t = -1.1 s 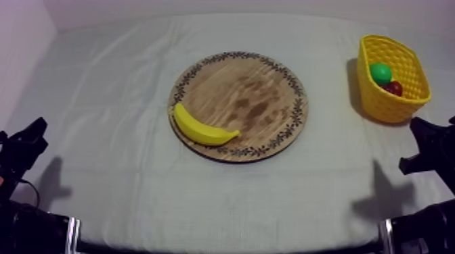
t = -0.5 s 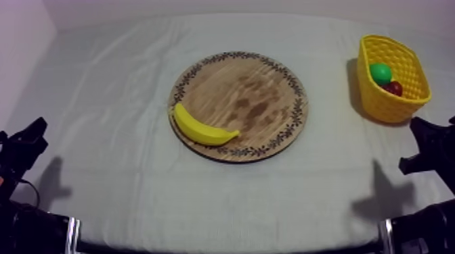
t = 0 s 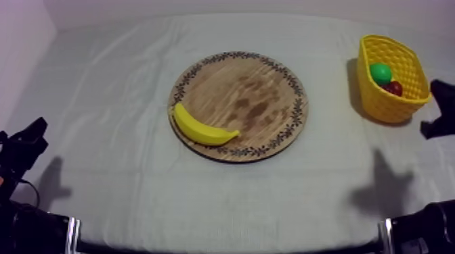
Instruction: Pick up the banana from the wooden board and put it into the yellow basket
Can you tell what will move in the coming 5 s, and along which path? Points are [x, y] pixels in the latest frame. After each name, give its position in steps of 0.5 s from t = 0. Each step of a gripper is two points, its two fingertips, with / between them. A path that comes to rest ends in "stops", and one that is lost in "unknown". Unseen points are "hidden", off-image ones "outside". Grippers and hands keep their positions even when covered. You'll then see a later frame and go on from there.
yellow banana: [201, 131] [201, 131] [201, 131] [201, 131] [201, 131] [201, 130] [201, 127] [296, 1] [354, 45] [400, 81] [401, 80]
robot's right gripper: [436, 98]/[437, 98] outside [301, 26]/[301, 25] [234, 62]/[242, 53] [204, 108]/[238, 67] [190, 140]/[220, 105] [196, 127]/[208, 112] outside [395, 27]/[410, 27] [393, 25]/[424, 22] [425, 63]/[427, 63]

